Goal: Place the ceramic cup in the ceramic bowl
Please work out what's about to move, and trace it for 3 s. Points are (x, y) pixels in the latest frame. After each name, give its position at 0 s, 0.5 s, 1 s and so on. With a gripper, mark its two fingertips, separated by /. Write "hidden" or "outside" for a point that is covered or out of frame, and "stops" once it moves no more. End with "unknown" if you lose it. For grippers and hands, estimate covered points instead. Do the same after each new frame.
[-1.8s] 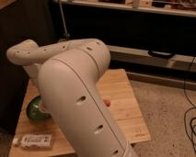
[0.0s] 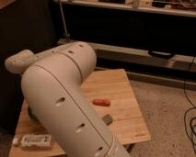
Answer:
green ceramic bowl: (41, 109) hidden (48, 105) hidden (42, 109) stops
robot gripper: (43, 108)/(50, 104) (39, 109)/(46, 105) (36, 106)/(44, 102) (39, 103)/(46, 99) (43, 104)/(49, 100) (44, 104)/(51, 101) (45, 105)/(52, 102)

